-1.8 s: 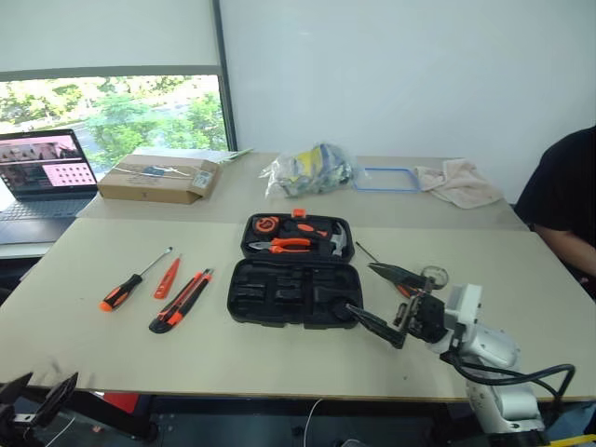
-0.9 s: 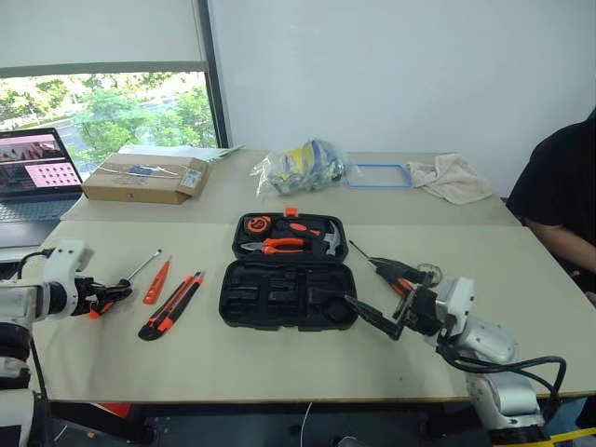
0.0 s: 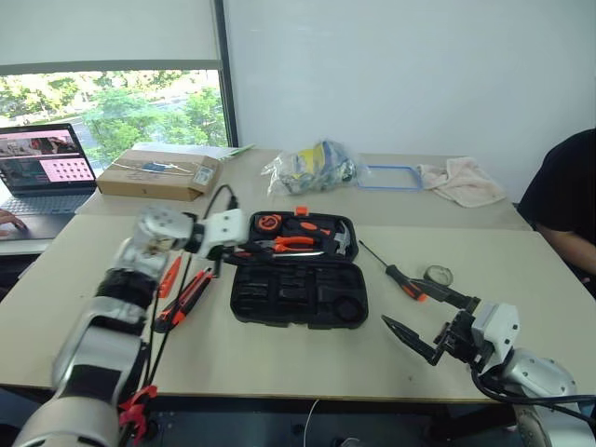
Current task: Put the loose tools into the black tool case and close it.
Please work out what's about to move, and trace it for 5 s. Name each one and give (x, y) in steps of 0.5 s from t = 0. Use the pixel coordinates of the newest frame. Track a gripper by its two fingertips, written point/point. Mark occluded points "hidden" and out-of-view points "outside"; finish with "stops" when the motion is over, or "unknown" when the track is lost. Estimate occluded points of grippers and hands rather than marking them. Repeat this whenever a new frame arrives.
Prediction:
black and orange screwdriver: (277, 255) (290, 266) (289, 268) (289, 269) (292, 271) (290, 272) (286, 270) stops
black and orange screwdriver: (396, 274) (399, 275) (400, 274) (401, 274) (402, 276) (398, 275) (392, 272) (394, 272) (397, 273) (355, 255) (322, 262)
roll of black tape: (438, 277) (442, 278) (443, 278) (444, 279) (445, 280) (441, 278) (433, 274) (436, 275) hidden (427, 270) hidden
left gripper: (266, 248)/(272, 260) (283, 262)/(285, 270) (287, 249)/(288, 264) (288, 255)/(291, 266) (288, 264)/(292, 271) (249, 266)/(253, 283) (201, 286)/(209, 321) (206, 288)/(216, 326) (209, 288)/(221, 326) stops
right gripper: (410, 279)/(381, 316) (415, 283)/(384, 316) (405, 290)/(376, 322) (401, 288)/(373, 318) (406, 284)/(377, 312) (465, 310)/(429, 333) (474, 297)/(441, 322) (422, 272)/(400, 294) (403, 270)/(394, 283) (357, 255)/(353, 269) (331, 259)/(328, 273)

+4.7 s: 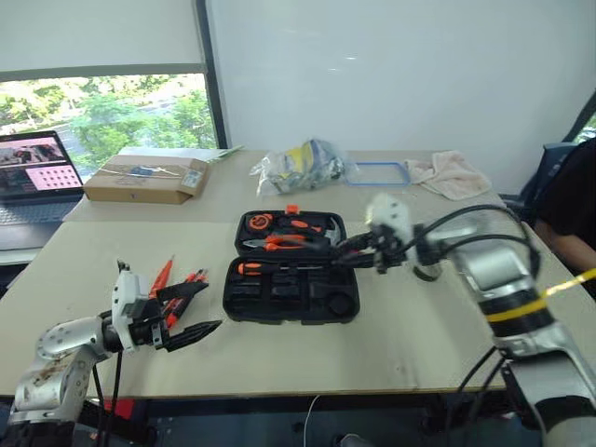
black and orange screwdriver: (333, 247) (314, 273) (306, 276) (304, 277) (301, 277) (301, 278) (308, 277) (308, 276) (305, 277) (308, 277) (311, 277)
orange voltage tester pen: (160, 279) (164, 277) (159, 279) (155, 280) (154, 281) (155, 281) (164, 278) (166, 276) (162, 277) (183, 276) (232, 277)
left gripper: (209, 284)/(223, 321) (208, 288)/(223, 324) (206, 289)/(222, 325) (201, 287)/(218, 322) (198, 288)/(216, 323) (166, 299)/(188, 329) (104, 309)/(136, 324) (117, 291)/(140, 294) (165, 279)/(170, 283) (179, 278)/(184, 284) (223, 274)/(226, 283)
right gripper: (335, 247)/(332, 263) (328, 266)/(326, 280) (322, 268)/(321, 283) (314, 263)/(322, 288) (304, 267)/(300, 277) (308, 263)/(306, 276) (339, 252)/(331, 280) (359, 252)/(343, 289) (356, 247)/(340, 284) (363, 247)/(347, 285) (373, 253)/(355, 292)

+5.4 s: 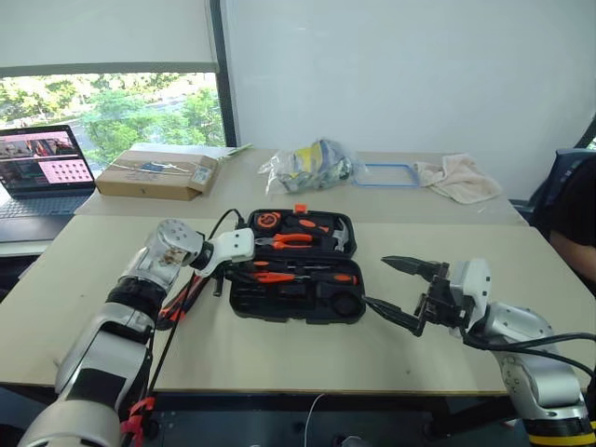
left gripper: (258, 270)/(260, 282) (262, 274)/(264, 286) (262, 273)/(262, 286) (267, 270)/(267, 284) (271, 270)/(272, 281) (273, 272)/(274, 278) (271, 275)/(273, 281) (274, 283)/(276, 290) (133, 308)/(154, 333) (122, 294)/(152, 313) (158, 295)/(178, 306)
right gripper: (381, 259)/(361, 297) (380, 258)/(359, 295) (378, 258)/(357, 295) (377, 260)/(357, 296) (376, 261)/(356, 297) (375, 262)/(354, 297) (373, 263)/(353, 297) (372, 263)/(353, 297) (396, 280)/(376, 319) (377, 275)/(362, 317) (363, 268)/(347, 310)

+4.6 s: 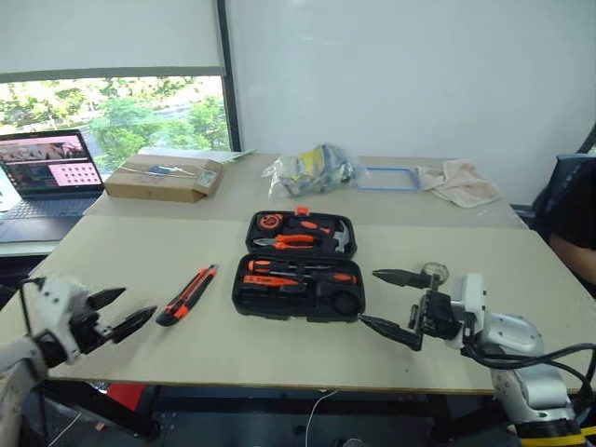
orange and black utility knife: (187, 296) (181, 296) (242, 262) (276, 299) (281, 298) (282, 302) stops
left gripper: (127, 289)/(157, 306) (166, 296)/(183, 306) (230, 257)/(232, 281) (257, 292)/(261, 310) (263, 292)/(267, 310) (273, 284)/(268, 308) (278, 288)/(277, 299) (280, 289)/(279, 297) (278, 288)/(277, 303) (255, 272)/(255, 303) (233, 269)/(241, 305)
right gripper: (372, 273)/(358, 316) (360, 267)/(345, 308) (374, 269)/(359, 309) (377, 272)/(360, 313) (379, 270)/(360, 311) (380, 271)/(361, 311) (381, 272)/(362, 311) (400, 281)/(380, 318) (447, 298)/(420, 330) (463, 296)/(437, 321) (438, 263)/(417, 283)

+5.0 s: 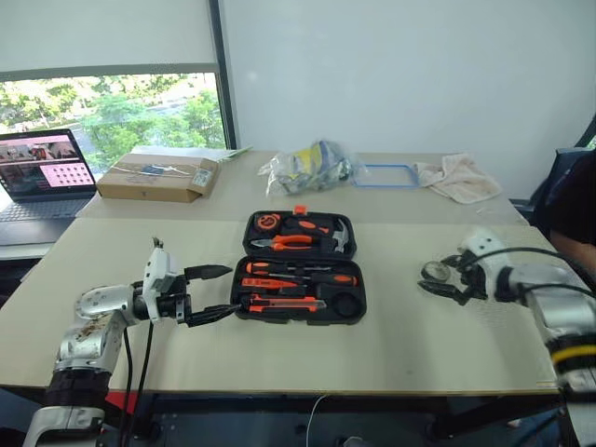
black and orange screwdriver: (288, 268) (288, 268) (286, 268) (288, 268) (287, 268) (284, 269) (282, 272) (283, 283) (283, 293) stops
black and orange screwdriver: (314, 277) (315, 277) (313, 277) (315, 277) (314, 277) (311, 277) (308, 280) (311, 291) (313, 303) stops
orange voltage tester pen: (270, 284) (270, 284) (268, 284) (270, 284) (270, 284) (267, 285) (264, 288) (265, 300) (266, 312) stops
orange and black utility knife: (281, 304) (282, 305) (281, 305) (283, 305) (283, 305) (280, 305) (277, 308) (278, 322) (279, 336) stops
roll of black tape: (436, 273) (437, 275) (366, 280) (351, 301) (348, 304) (345, 304) (342, 307) (346, 321) (350, 334) (351, 337) (350, 331)
black tool case: (299, 267) (300, 267) (298, 267) (300, 267) (299, 267) (296, 267) (292, 270) (294, 281) (296, 292) stops
left gripper: (233, 269)/(241, 305) (234, 272)/(243, 309) (238, 282)/(242, 322) (236, 283)/(240, 324) (221, 269)/(227, 303) (232, 262)/(232, 280) (240, 259)/(237, 264) (217, 258)/(228, 265) (194, 258)/(219, 265) (231, 259)/(233, 264) (237, 260)/(237, 264)
right gripper: (438, 263)/(417, 283) (429, 269)/(423, 280) (360, 281)/(354, 293) (346, 299)/(340, 314) (342, 295)/(346, 319) (345, 274)/(347, 288) (347, 261)/(349, 266) (365, 261)/(356, 271) (382, 261)/(362, 277) (347, 261)/(346, 266) (348, 255)/(346, 261)

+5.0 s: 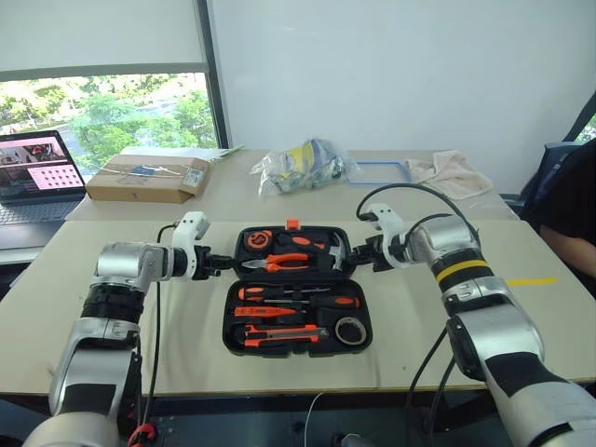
roll of black tape: (350, 331) (353, 316) hidden hidden hidden hidden hidden hidden hidden hidden hidden
black tool case: (296, 291) (297, 274) (300, 313) (308, 322) (306, 320) (297, 311) (302, 306) (293, 305) (288, 305) stops
left gripper: (237, 260)/(237, 264) (227, 253)/(229, 259) (217, 301)/(221, 316) (205, 290)/(214, 316) (249, 270)/(250, 275) (238, 293)/(237, 300) (252, 259)/(253, 264) (284, 272)/(286, 277) (289, 275)/(291, 280) stops
right gripper: (348, 255)/(346, 261) (346, 241)/(348, 247) (366, 286)/(367, 303) (390, 305)/(384, 334) (370, 372)/(369, 375) (347, 321)/(348, 326) (357, 324)/(356, 328) (336, 335)/(336, 338) (327, 334)/(326, 337) (321, 330)/(319, 333) (322, 329)/(320, 332)

